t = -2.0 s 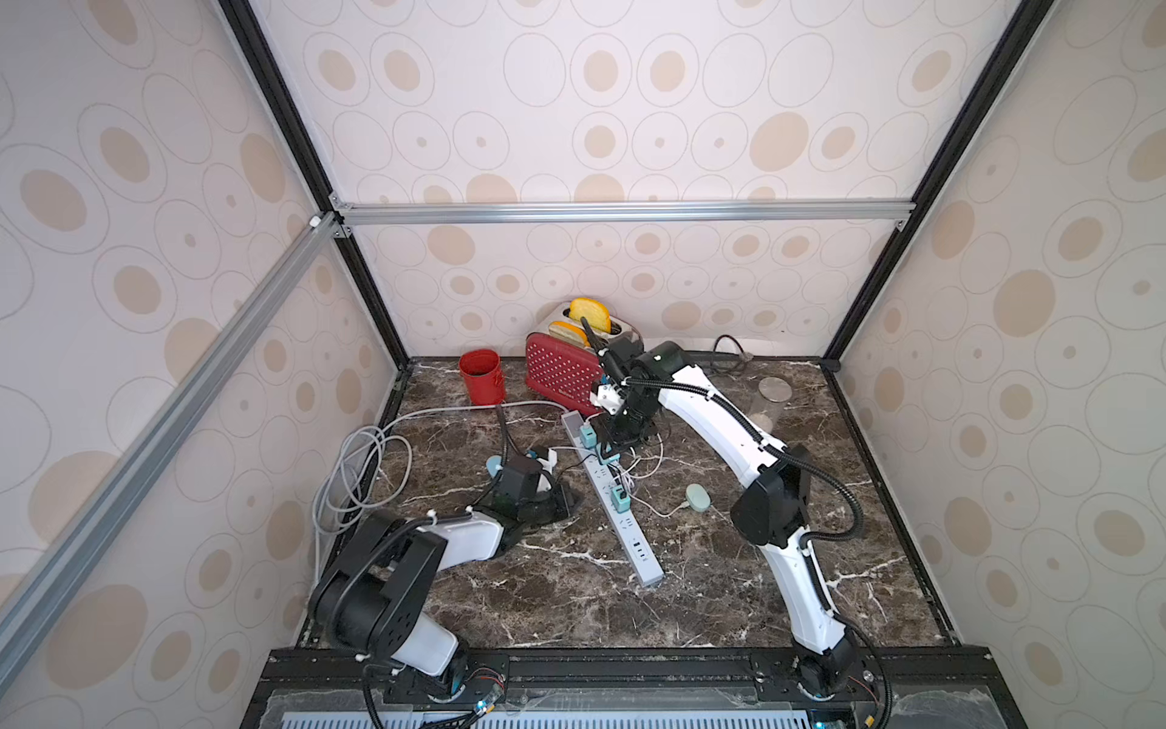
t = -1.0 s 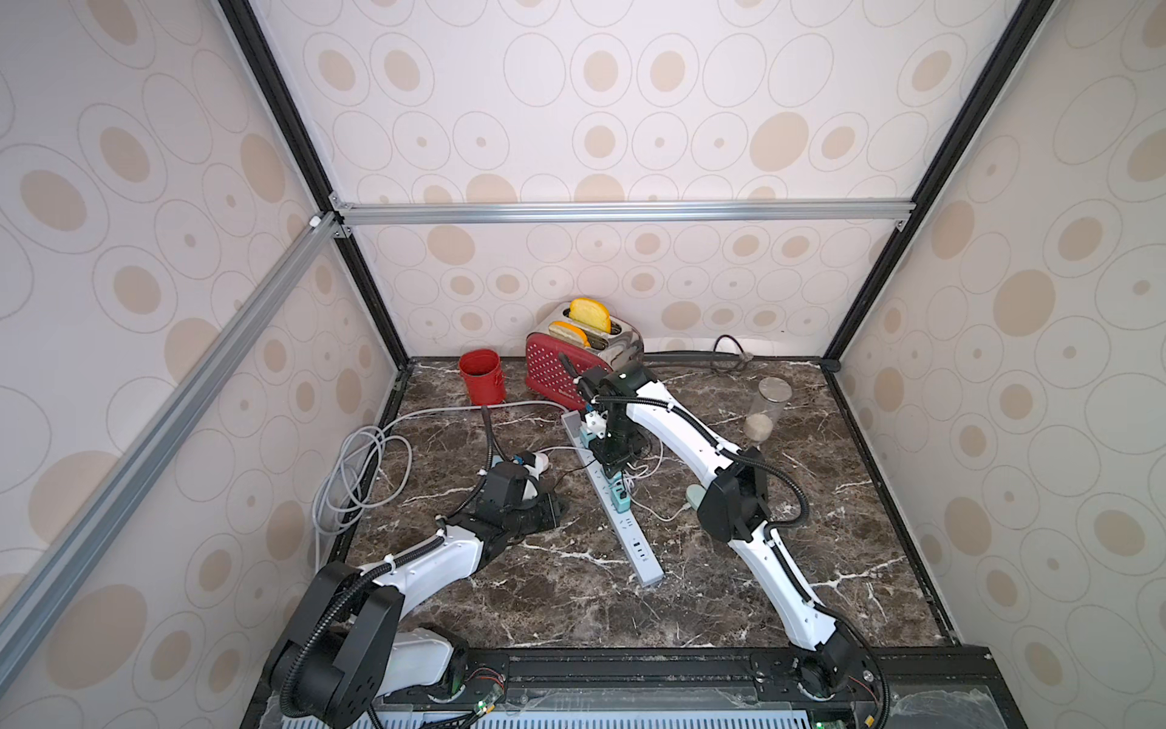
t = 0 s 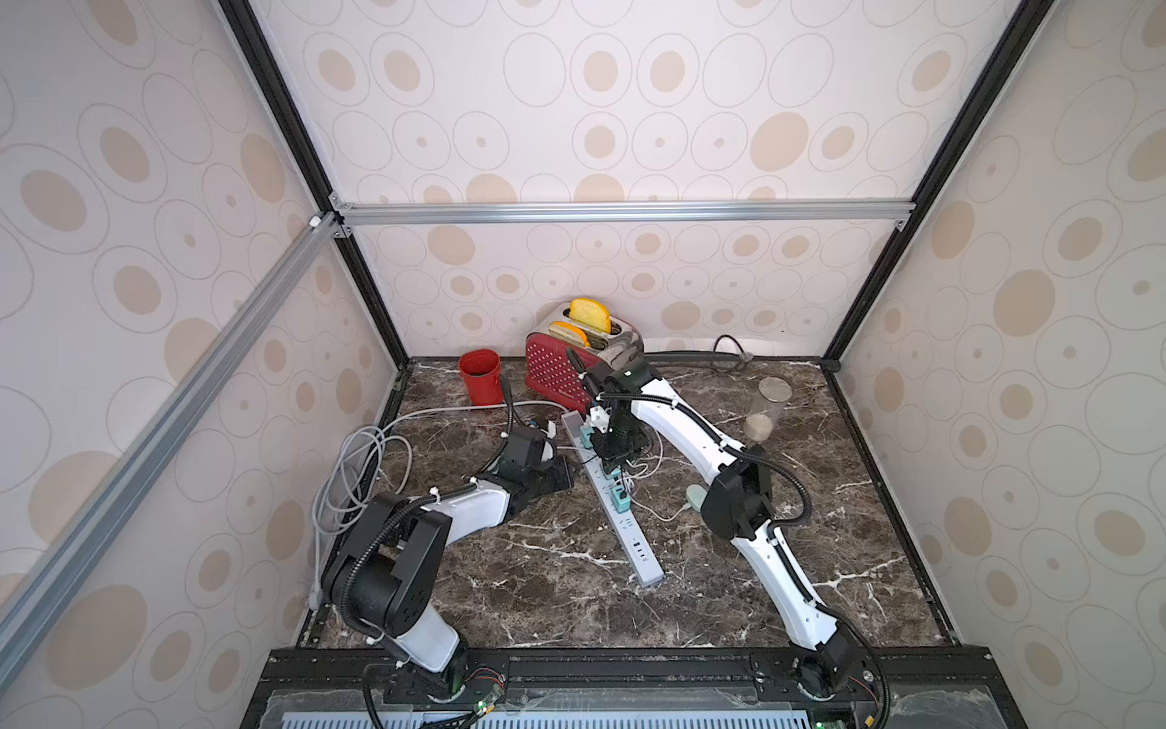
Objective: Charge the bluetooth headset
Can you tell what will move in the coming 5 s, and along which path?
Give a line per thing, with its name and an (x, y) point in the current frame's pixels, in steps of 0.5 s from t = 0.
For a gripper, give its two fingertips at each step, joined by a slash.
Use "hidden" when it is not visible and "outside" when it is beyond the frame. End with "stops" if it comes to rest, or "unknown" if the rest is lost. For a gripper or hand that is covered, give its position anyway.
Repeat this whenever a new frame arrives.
white power strip: (612, 498) (612, 498) (612, 498) (614, 500) (616, 501) (619, 503) (634, 513) stops
teal charger plug: (588, 436) (588, 436) (588, 436) (591, 436) (592, 437) (592, 440) (601, 451) (605, 456) (605, 456) (605, 456) hidden
teal charger plug: hidden (612, 456) (610, 454) (613, 458) (614, 462) (616, 467) (628, 477) (632, 483) stops
teal charger plug: (621, 498) (621, 498) (621, 498) (623, 498) (625, 500) (627, 503) (644, 513) stops
robot's left gripper: (569, 469)/(577, 467) (552, 432)/(574, 428) (576, 417)/(589, 415) (583, 418)/(593, 415) (589, 419)/(592, 418) (589, 418)/(591, 418) (603, 436)/(605, 435) (593, 433)/(603, 430) (582, 448)/(594, 443) (577, 456)/(589, 451) (574, 460)/(587, 455)
robot's right gripper: (608, 471)/(619, 467) (606, 455)/(616, 452) (605, 458)/(614, 454) (609, 462)/(618, 459) (609, 464)/(619, 461) (612, 470)/(622, 467) (620, 472)/(630, 468) (633, 490)/(643, 485) stops

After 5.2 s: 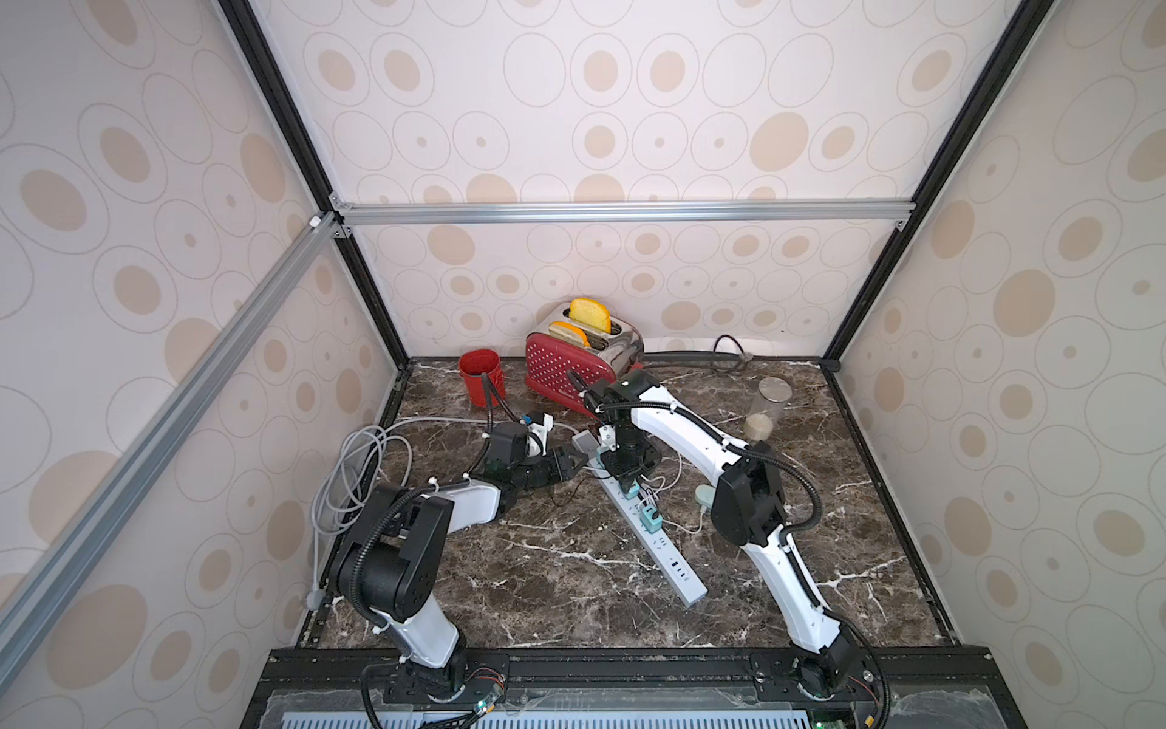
robot's left gripper: (573, 462)/(586, 458) (573, 459)/(586, 455) (573, 457)/(584, 453) (572, 457)/(584, 454) (570, 457)/(582, 454) (569, 457)/(581, 454) (565, 457)/(578, 454) (561, 454)/(574, 451) (540, 439)/(560, 435) (468, 435)/(515, 427) (410, 486)/(460, 476)
robot's right gripper: (624, 492)/(635, 486) (618, 486)/(629, 481) (607, 475)/(619, 469) (606, 469)/(616, 465) (618, 486)/(628, 482) (620, 488)/(631, 483) (617, 490)/(627, 484) (613, 488)/(624, 483) (607, 477)/(638, 463) (683, 449)/(725, 439) (752, 464)/(798, 469)

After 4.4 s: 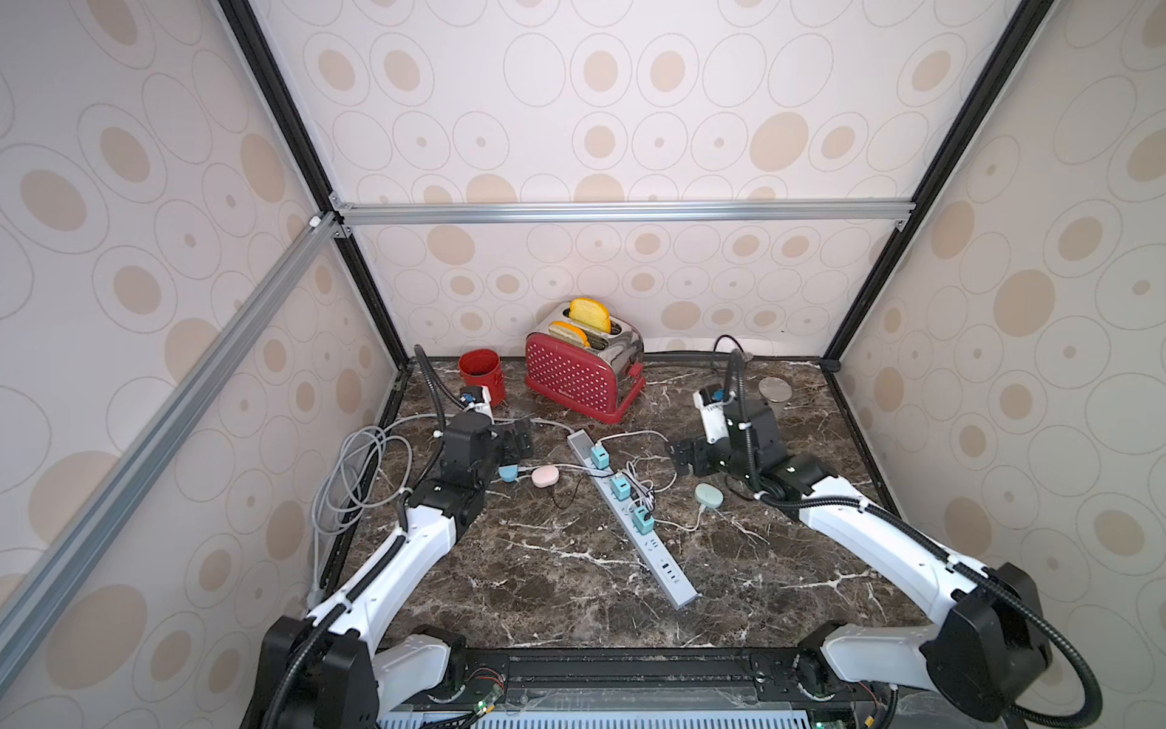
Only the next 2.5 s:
robot's left gripper: (481, 429)/(526, 422) (414, 483)/(464, 473) (423, 473)/(469, 465) (426, 461)/(472, 454) stops
robot's right gripper: (667, 445)/(709, 433) (752, 460)/(797, 466) (754, 464)/(799, 469) (750, 458)/(794, 462) stops

